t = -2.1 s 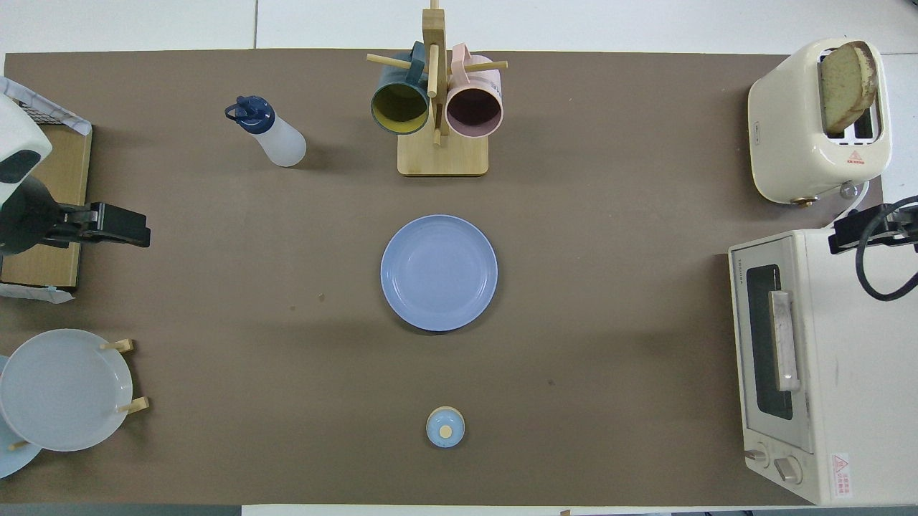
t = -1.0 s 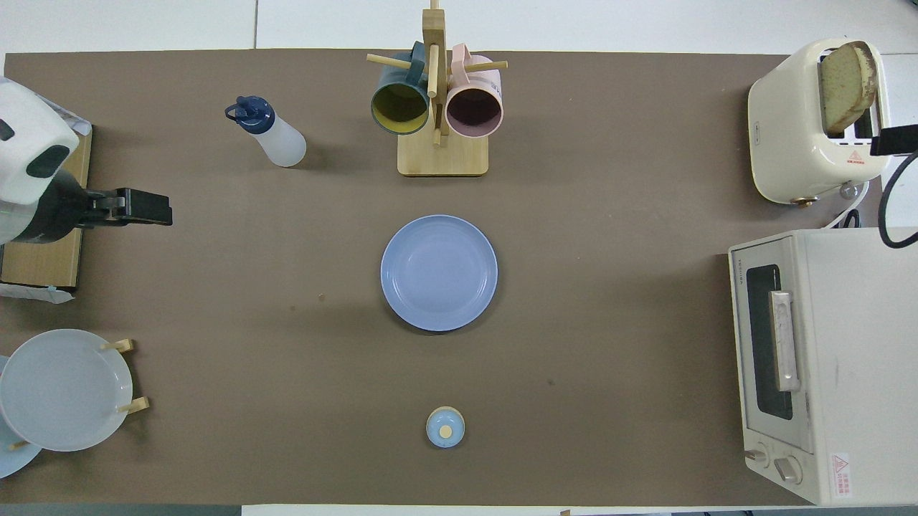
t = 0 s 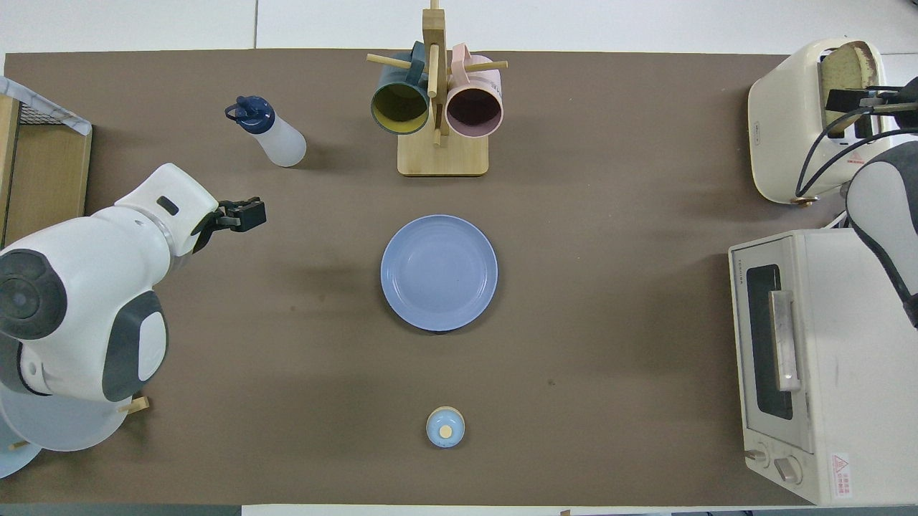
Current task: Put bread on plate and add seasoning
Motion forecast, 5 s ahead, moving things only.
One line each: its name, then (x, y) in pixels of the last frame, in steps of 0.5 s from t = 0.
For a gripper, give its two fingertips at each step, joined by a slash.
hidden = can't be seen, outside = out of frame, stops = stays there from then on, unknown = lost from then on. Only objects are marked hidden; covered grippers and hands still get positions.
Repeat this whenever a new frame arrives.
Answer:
slice of bread: (849, 89) (855, 87) (870, 83) (751, 122) (574, 191) (469, 237) (450, 246) (437, 262) (439, 270) (450, 274) (458, 274)
robot's left gripper: (253, 200)/(194, 200) (298, 190)/(245, 193) (303, 179)/(252, 182) (293, 150)/(243, 157) (296, 132)/(247, 140) (297, 123)/(247, 131) (286, 118)/(236, 127) (292, 121)/(242, 128) (293, 121)/(246, 127) (283, 120)/(257, 124) (279, 117)/(257, 120)
robot's right gripper: (901, 93)/(834, 94) (878, 89)/(858, 92) (897, 75)/(889, 77) (741, 111)/(733, 113) (564, 211)/(558, 211) (462, 261)/(456, 261) (451, 263)/(446, 264) (443, 279)/(437, 279) (452, 285)/(447, 286) (470, 285)/(460, 286) (496, 280)/(447, 282)

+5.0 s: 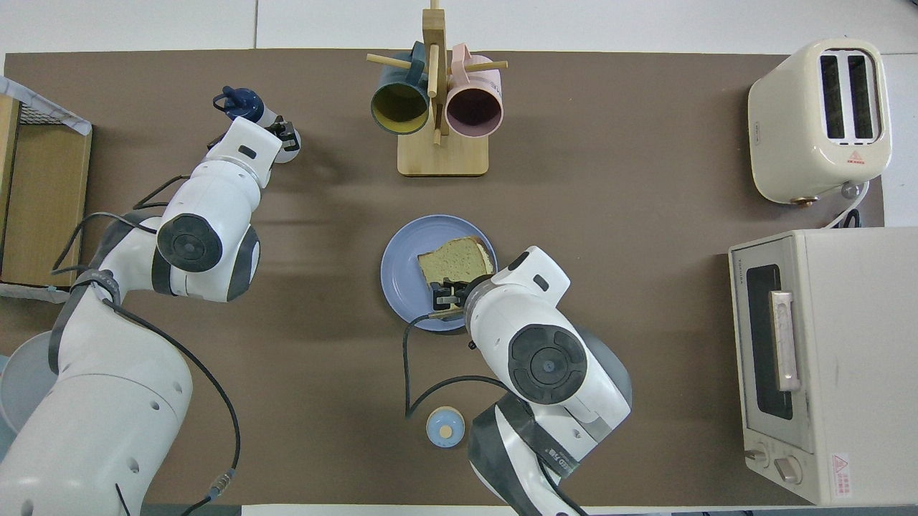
seasoning bottle with blue cap: (262, 125) (261, 112) (266, 111) (266, 122) (261, 138) (248, 180) (266, 250) (301, 287) (312, 302) stops
robot's left gripper: (279, 118)/(256, 121) (278, 102)/(255, 105) (279, 108)/(255, 109) (283, 120)/(258, 121) (280, 141)/(254, 140) (261, 201)/(233, 192) (285, 269)/(262, 249) (307, 307)/(293, 281) (322, 330)/(309, 302) stops
robot's right gripper: (494, 281)/(447, 283) (514, 260)/(458, 259) (508, 260)/(451, 259) (501, 268)/(442, 264) (502, 256)/(442, 233) (476, 253)/(422, 215) (467, 251)/(416, 207) (452, 245)/(394, 205) (370, 266)/(327, 241) (370, 267)/(330, 245) (373, 271)/(335, 252)

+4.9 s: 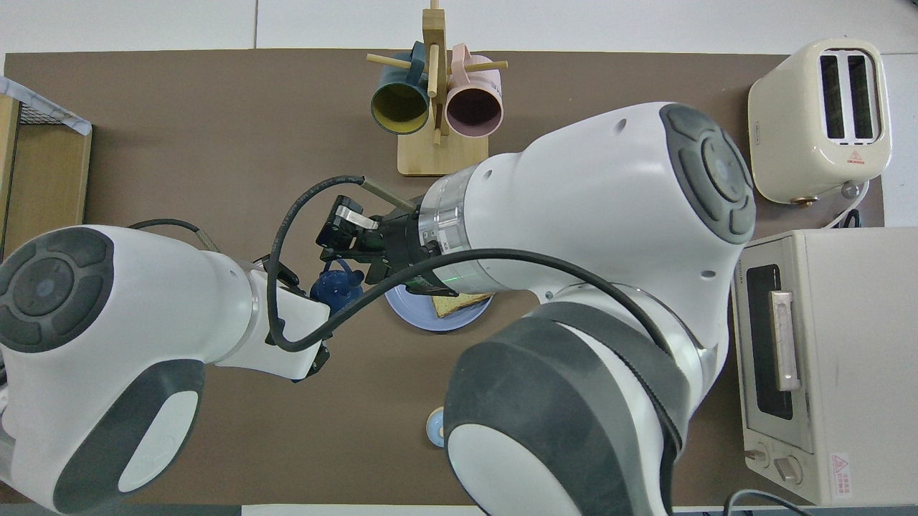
robot's right gripper: (370, 271)/(332, 251) (369, 271)/(338, 256) (365, 272)/(338, 259) (364, 279)/(339, 267) (360, 276)/(348, 271) (357, 271)/(346, 265) (352, 246)/(343, 237) (348, 184)/(345, 179) (353, 183)/(351, 181) (389, 242)/(358, 218) (386, 266)/(358, 249)

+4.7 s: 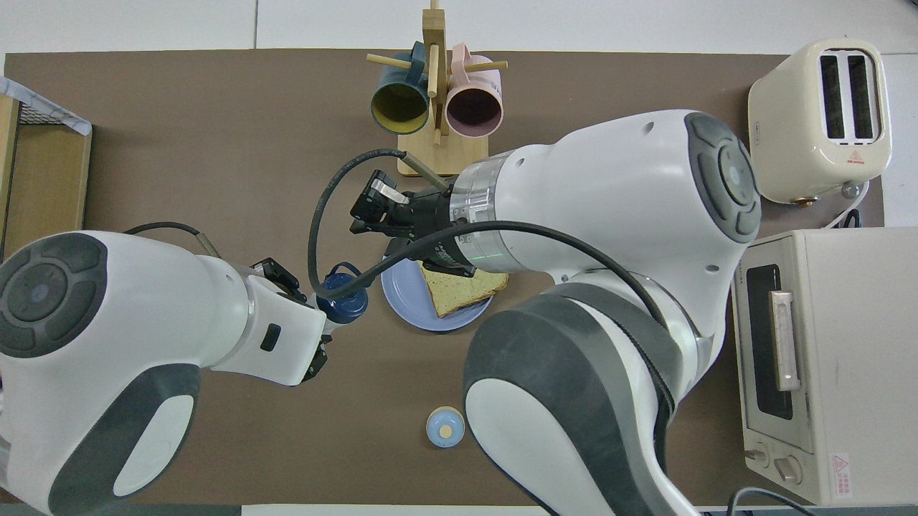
seasoning bottle with blue cap: (320, 310) (320, 310) (319, 310) (318, 310) (320, 311) (321, 312) (321, 311) (327, 303) (344, 288) (359, 282) (362, 281)
robot's left gripper: (322, 336)/(311, 308) (322, 336)/(311, 308) (322, 336)/(311, 308) (320, 335)/(309, 307) (322, 337)/(311, 308) (324, 338)/(313, 309) (324, 338)/(313, 310) (321, 332)/(311, 304) (334, 308)/(325, 282) (336, 298)/(328, 273) (338, 299)/(332, 274)
robot's right gripper: (388, 253)/(356, 232) (385, 269)/(361, 255) (374, 280)/(350, 268) (367, 275)/(361, 272) (382, 249)/(379, 246) (409, 245)/(387, 226) (571, 220)/(503, 204) (776, 232)/(699, 227) (842, 246)/(761, 241) (866, 255)/(786, 251) (875, 255)/(794, 252)

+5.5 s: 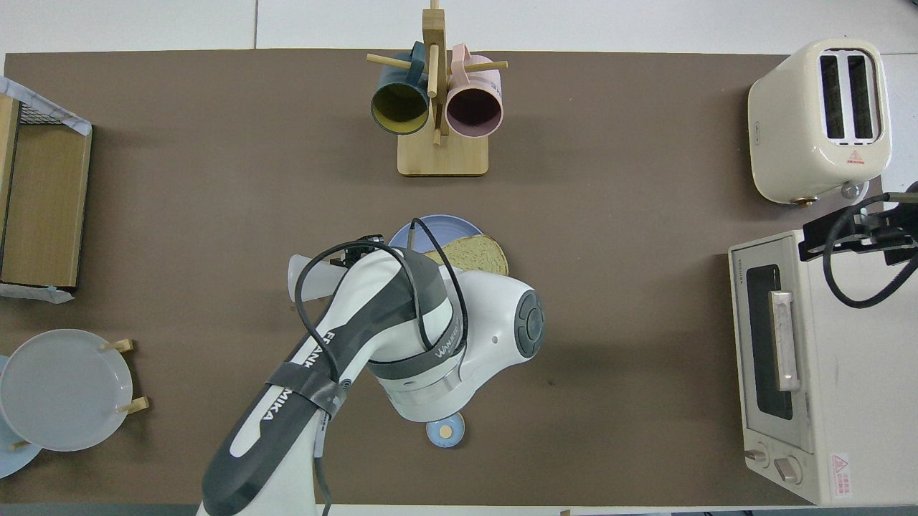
seasoning bottle with blue cap: (349, 275) (345, 258) (334, 244) (315, 222) (348, 242) (353, 251) (328, 232) (360, 255) (373, 262) (370, 257) (369, 256)
robot's left gripper: (336, 287)/(335, 262) (322, 265)/(325, 240) (305, 244)/(311, 218) (286, 225)/(291, 199) (362, 275)/(371, 250) (326, 253)/(333, 228) (289, 230)/(294, 205) (345, 259)/(354, 236) (353, 266)/(363, 243) (338, 253)/(346, 229) (353, 264)/(361, 240)

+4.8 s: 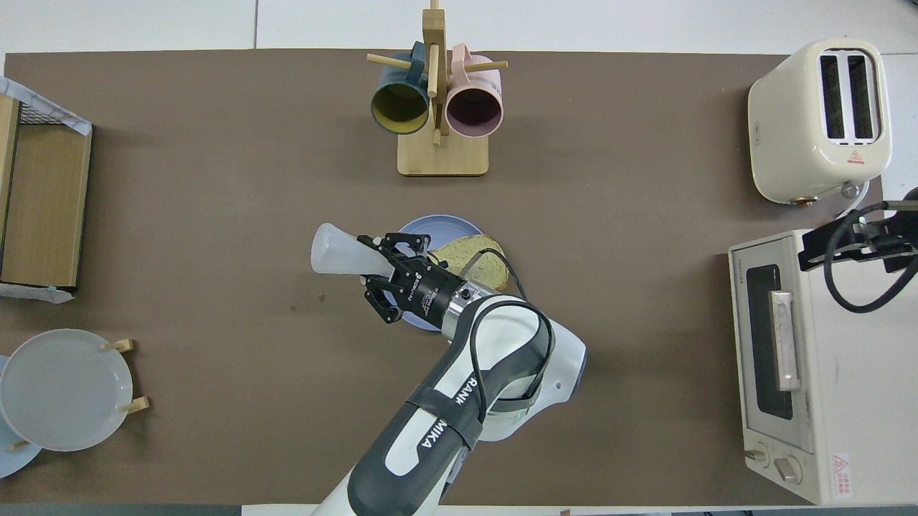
seasoning bottle with blue cap: (372, 257) (365, 254) (315, 245) (279, 222) (246, 208) (246, 193) (249, 196) (256, 205) (267, 211) (271, 211) (267, 204)
robot's left gripper: (352, 262)/(359, 238) (344, 261)/(349, 235) (275, 249)/(266, 221) (257, 240)/(235, 217) (247, 217)/(219, 201) (263, 196)/(234, 190) (268, 193)/(241, 193) (273, 202)/(248, 202) (289, 206)/(265, 205) (292, 206)/(270, 205) (283, 197)/(261, 195)

